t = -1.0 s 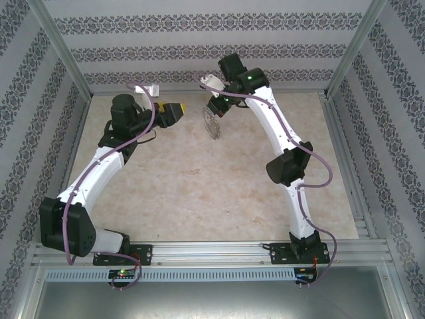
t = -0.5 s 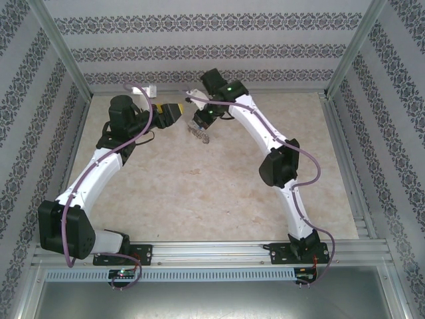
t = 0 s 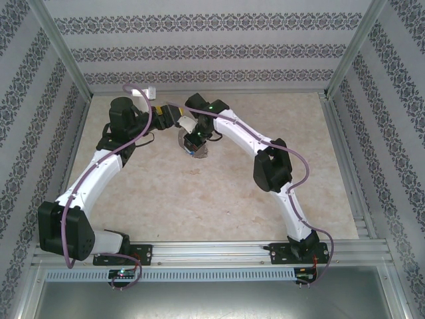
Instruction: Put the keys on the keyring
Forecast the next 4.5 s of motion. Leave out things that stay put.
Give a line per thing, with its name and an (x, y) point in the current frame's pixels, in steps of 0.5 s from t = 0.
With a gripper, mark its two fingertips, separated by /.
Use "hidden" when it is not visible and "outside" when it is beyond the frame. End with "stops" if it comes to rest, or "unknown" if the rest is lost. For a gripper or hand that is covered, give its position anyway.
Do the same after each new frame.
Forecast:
grey metal keyring plate: (193, 143) (186, 149) (182, 153) (178, 152) stops
key with blue tag: (190, 152) (181, 158) (175, 161) (168, 162) (162, 168) (157, 168) stops
robot's left gripper: (171, 108)/(181, 108) (159, 108)/(173, 103) (139, 104)/(157, 94) (138, 104)/(154, 92) (138, 104)/(153, 91) (138, 104)/(153, 91) (138, 104)/(153, 91) (130, 100)/(152, 92) (124, 122)/(150, 120) (123, 142)/(147, 142)
robot's right gripper: (189, 149)/(189, 148) (180, 159)/(181, 159) (178, 160)/(178, 160) (169, 159)/(170, 159) (162, 162)/(164, 163) (149, 162)/(156, 164) (170, 153)/(181, 155) (232, 118)/(250, 124) (289, 122)/(312, 128) (289, 142)/(312, 146)

